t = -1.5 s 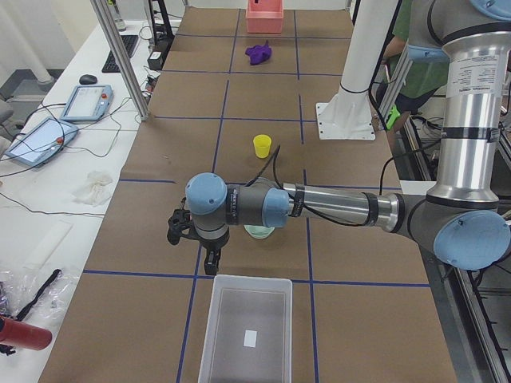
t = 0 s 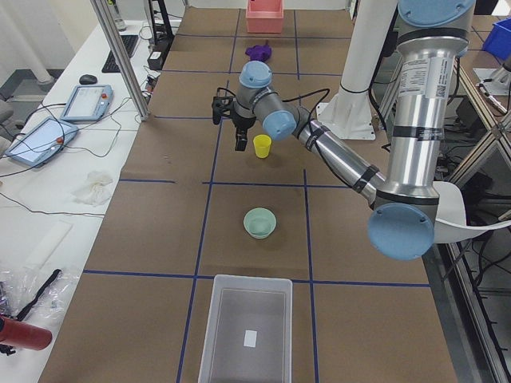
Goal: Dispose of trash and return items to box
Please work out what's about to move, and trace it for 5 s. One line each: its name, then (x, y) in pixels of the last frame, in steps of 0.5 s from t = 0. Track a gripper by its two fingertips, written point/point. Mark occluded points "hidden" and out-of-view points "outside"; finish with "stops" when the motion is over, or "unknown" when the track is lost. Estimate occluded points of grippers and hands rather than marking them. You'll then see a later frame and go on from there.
yellow cup: (262, 146) (262, 146) (262, 146) (262, 146) (262, 146) (258, 143) (246, 135) (233, 132) (220, 141) (211, 156) (211, 194)
robot's left gripper: (237, 151)/(237, 129) (252, 144)/(250, 127) (257, 148)/(255, 132) (262, 156)/(260, 140) (267, 159)/(264, 146) (263, 147)/(263, 147) (249, 137)/(249, 137) (236, 138)/(235, 137) (220, 145)/(220, 144) (207, 161)/(207, 161) (200, 192)/(201, 191)
robot's right gripper: (253, 3)/outside (253, 3)/outside (251, 2)/outside (251, 3)/outside (251, 5)/(253, 1) (251, 11)/(254, 7) (253, 28)/(254, 21) (258, 50)/(259, 42) (262, 60)/(262, 51) (262, 61)/(262, 56) (258, 47)/(258, 47)

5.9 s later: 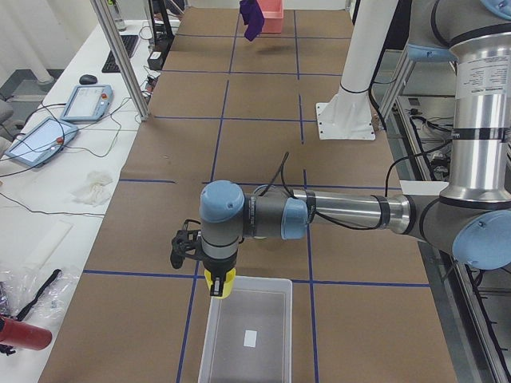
yellow cup: (220, 282) (232, 285) (243, 289) (255, 296) (264, 317) (265, 328) (262, 331) (260, 333) (259, 334) stops
purple cloth: (252, 18) (253, 13) (254, 8) (255, 4) (257, 4) (259, 5) (259, 11) (259, 15) stops
robot's left gripper: (218, 288)/(218, 288) (244, 313)/(244, 312) (250, 309)/(250, 308) (248, 302)/(248, 299) (236, 302)/(240, 275) (208, 258)/(216, 231) (210, 219)/(216, 195) (230, 215)/(233, 192) (245, 224)/(248, 202) (254, 237)/(256, 215) (258, 242)/(259, 222)
robot's right gripper: (252, 6)/(252, 6) outside outside outside outside outside outside outside outside outside outside

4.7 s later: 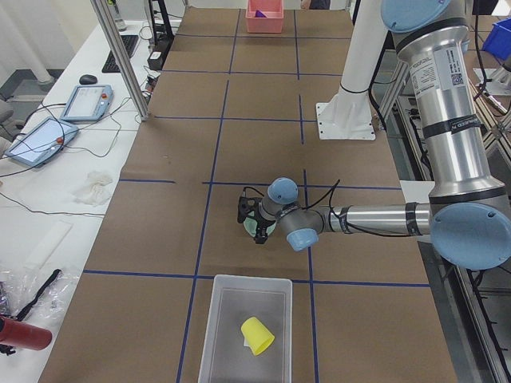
pale green bowl: (259, 223) (261, 222) (262, 221) (264, 218) (259, 225) (244, 268) (234, 306) (244, 327) (247, 342) (246, 352) (245, 356)
robot's left gripper: (256, 239)/(257, 218) (259, 242)/(260, 225) (261, 239)/(261, 236) (267, 229)/(267, 229) (258, 238)/(258, 237) (235, 277)/(236, 276) (237, 330)/(237, 329) (254, 360)/(254, 359) (247, 370)/(247, 364) (231, 373)/(231, 341) (199, 331)/(202, 293)
robot's right gripper: outside outside outside outside outside outside outside stops

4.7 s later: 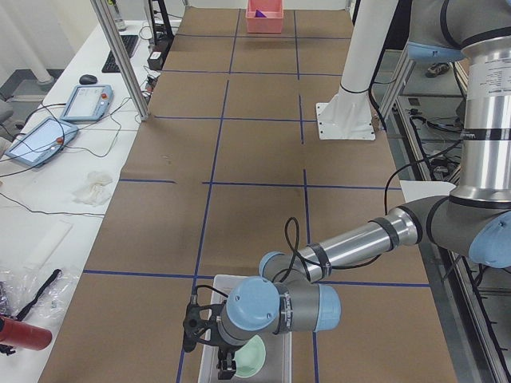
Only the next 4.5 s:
robot's left gripper: (219, 364)/(221, 324) (194, 314)/(200, 278) (198, 281)/(208, 253) (205, 263)/(213, 236) (216, 272)/(223, 244) (224, 283)/(230, 254) stops

